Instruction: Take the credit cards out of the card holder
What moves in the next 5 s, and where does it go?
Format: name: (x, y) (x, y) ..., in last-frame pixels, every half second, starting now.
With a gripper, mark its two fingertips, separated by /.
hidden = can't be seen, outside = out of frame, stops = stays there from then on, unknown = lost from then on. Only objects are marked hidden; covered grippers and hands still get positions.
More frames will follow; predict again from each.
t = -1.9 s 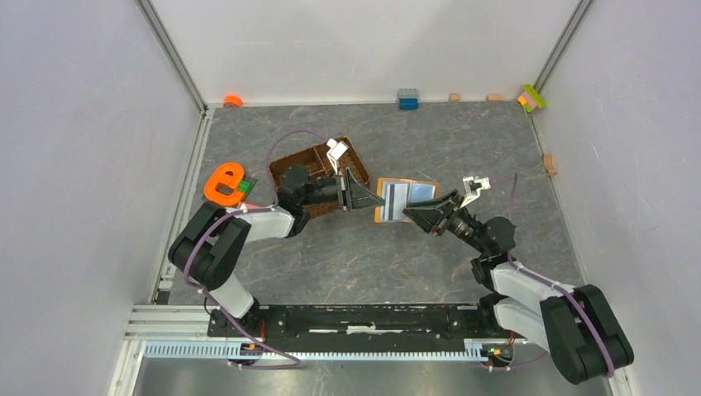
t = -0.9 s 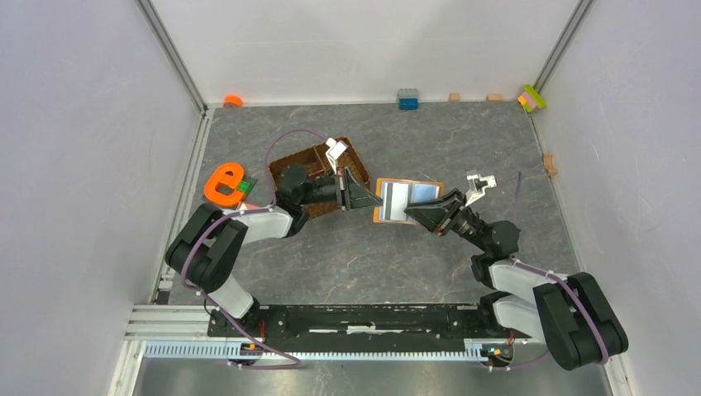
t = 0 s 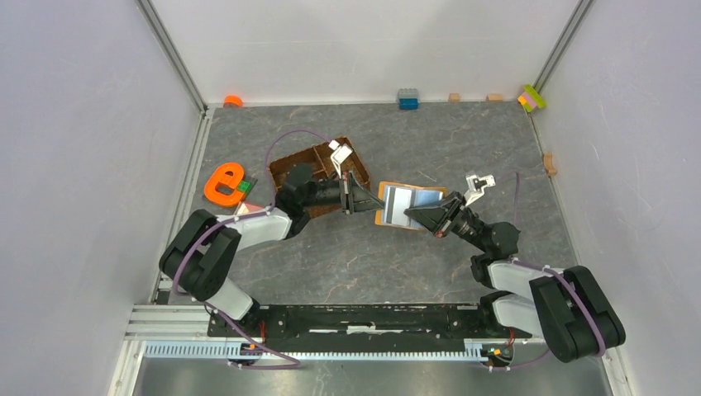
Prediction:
orange card holder with blue sleeves: (411, 206) (409, 202) (409, 204) (402, 199) (374, 184) (334, 170) (302, 168) (294, 167) (295, 168) (323, 177) (353, 179)
white card with black stripe: (400, 206) (401, 203) (401, 204) (403, 203) (405, 199) (388, 189) (350, 164) (339, 162) (343, 172) (344, 173) hidden
robot's left gripper: (386, 204)/(386, 204) (382, 199)/(382, 200) (385, 202)/(385, 205) (377, 200)/(377, 200) (359, 190)/(359, 190) (304, 181)/(304, 181) (284, 186)/(284, 186) (282, 187)/(282, 187) (284, 188)/(284, 188) (310, 191)/(310, 191) (336, 189)/(336, 189)
robot's right gripper: (405, 210)/(405, 210) (409, 206)/(409, 206) (408, 207)/(408, 207) (410, 205)/(410, 205) (415, 201)/(415, 201) (395, 192)/(395, 192) (352, 160)/(352, 160) (345, 157)/(345, 157) (348, 163)/(352, 162) (379, 172)/(383, 169) (373, 191)/(380, 183)

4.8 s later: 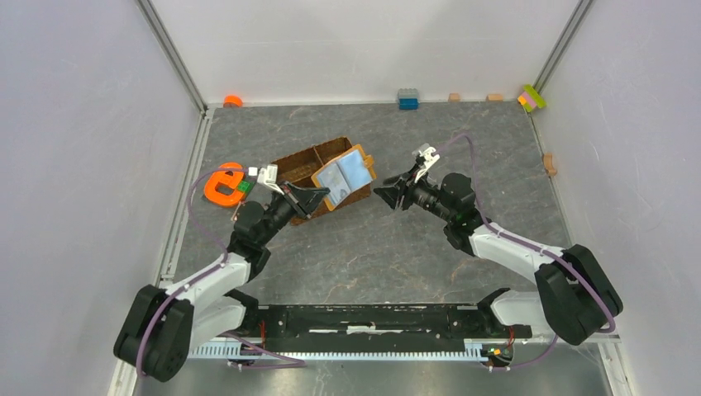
orange card holder with blue sleeves: (343, 177) (374, 183) (384, 186) stops
robot's left gripper: (328, 188)/(328, 188) (360, 193)/(360, 193) (369, 195)/(369, 195) (370, 195)/(370, 195) (367, 192)/(367, 192) stops
robot's right gripper: (375, 188)/(383, 181) (375, 192)/(382, 186) (380, 193)/(382, 191) (379, 193)/(379, 193) (383, 190)/(383, 190) (388, 191)/(393, 188) (374, 209)/(387, 194) (372, 210)/(386, 194) (373, 209)/(387, 192) (383, 202)/(392, 192) (381, 206)/(386, 200)

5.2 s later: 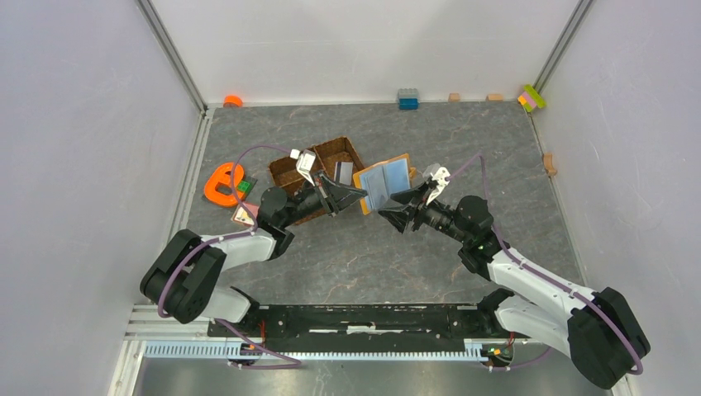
orange card holder with blue sleeves: (383, 184) (385, 186) (387, 188) (388, 188) (386, 187) (384, 189) (382, 191) (381, 193) (381, 192) (378, 193) (373, 196)
white card with black stripe: hidden hidden hidden hidden (397, 185) (396, 186) (394, 188) (393, 190) (392, 191) (389, 192) (384, 195)
robot's left gripper: (366, 190)/(366, 190) (368, 193)/(368, 193) (370, 194)/(370, 194) (370, 193)/(370, 193) (367, 192)/(367, 192) (362, 191)/(362, 191) (360, 195)/(360, 195) (355, 188)/(355, 191) (331, 180)/(337, 183) (363, 201)/(366, 204) (370, 198)/(372, 203)
robot's right gripper: (379, 209)/(391, 195) (377, 212)/(392, 194) (378, 210)/(389, 197) (387, 201)/(400, 188) (400, 193)/(425, 182) (395, 195)/(416, 184) (395, 198)/(400, 193) (394, 200)/(394, 199) (396, 199)/(396, 198) (394, 201)/(394, 200) (385, 208)/(386, 208)

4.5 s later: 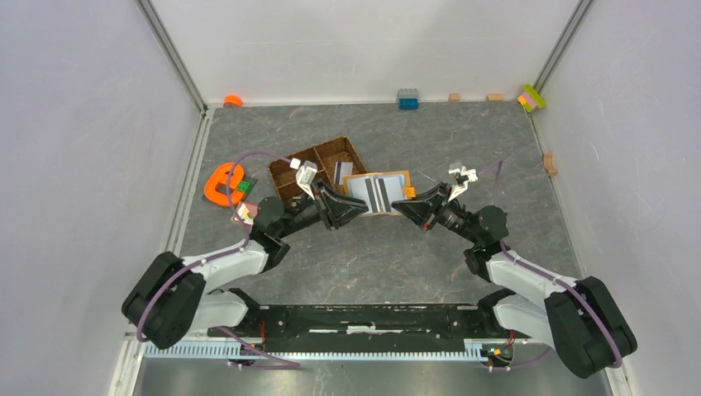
orange card holder with blue sleeves: (378, 194) (373, 197) (369, 199) (369, 199) (368, 201) (370, 199) (376, 196) (384, 193) (405, 185) (426, 178) (428, 178)
white card with black stripe: (389, 193) (384, 196) (380, 198) (380, 199) (379, 201) (376, 200) (372, 199) (368, 195) (363, 176) (358, 156) (345, 159)
robot's left gripper: (364, 201)/(367, 205) (370, 198)/(372, 203) (371, 199)/(371, 199) (371, 201)/(371, 201) (372, 203)/(372, 204) (371, 203)/(371, 203) (368, 201)/(368, 201) (358, 191)/(358, 191) (352, 176)/(352, 176) (351, 152)/(351, 152) (338, 156)/(338, 156)
robot's right gripper: (393, 201)/(393, 201) (385, 209)/(385, 208) (383, 208)/(383, 207) (384, 207)/(384, 206) (382, 209)/(382, 208) (387, 208)/(389, 201) (397, 202)/(397, 202) (406, 198)/(406, 198) (416, 192)/(416, 192) (439, 188)/(439, 188) (439, 189)/(439, 189)

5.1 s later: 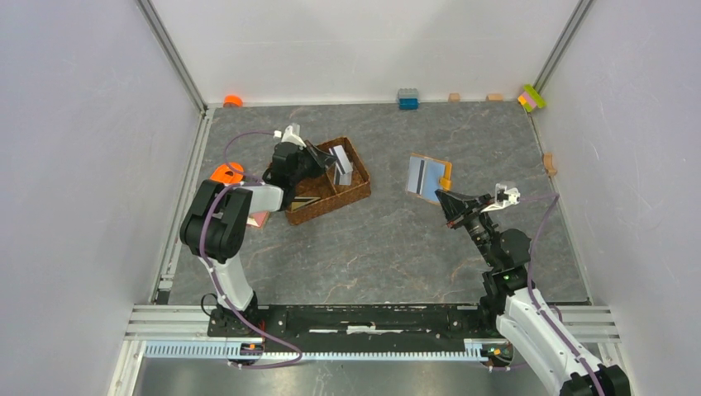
orange card holder with blue sleeves: (428, 178) (426, 180) (412, 186) (399, 192) (398, 196) (400, 197) (396, 200) stops
robot's left gripper: (335, 157)/(335, 157) (332, 158)/(334, 157) (333, 168)/(341, 167) (348, 178)/(355, 185) (361, 185)/(365, 196) (366, 191)/(369, 203) (379, 201)/(380, 205) (374, 197)/(375, 202) stops
robot's right gripper: (439, 189)/(439, 189) (438, 189)/(438, 189) (426, 193)/(426, 193) (416, 199)/(416, 199) (416, 204)/(416, 204) (421, 207)/(421, 207) (418, 208)/(418, 208) (418, 208)/(418, 208) (418, 208)/(418, 208) (418, 204)/(426, 195) (426, 202)/(435, 194)

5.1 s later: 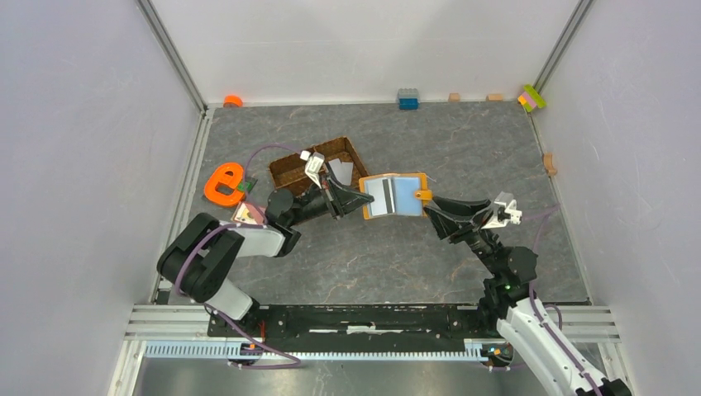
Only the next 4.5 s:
orange card holder with blue sleeves: (394, 196) (392, 195) (391, 194) (387, 111) (368, 137) (368, 156) (370, 157) (373, 159) stops
robot's left gripper: (373, 196)/(373, 196) (370, 195)/(370, 195) (370, 194)/(370, 194) (365, 116)/(365, 116) (346, 140)/(346, 140) (346, 160)/(346, 160) (350, 162)/(350, 162) (350, 163)/(350, 163) (354, 165)/(354, 165) (356, 164)/(356, 164)
robot's right gripper: (425, 205)/(433, 196) (395, 213)/(400, 204) (391, 202)/(397, 195) (377, 128)/(385, 122) (358, 128)/(364, 122) (366, 158)/(370, 153) (375, 164)/(378, 160) stops

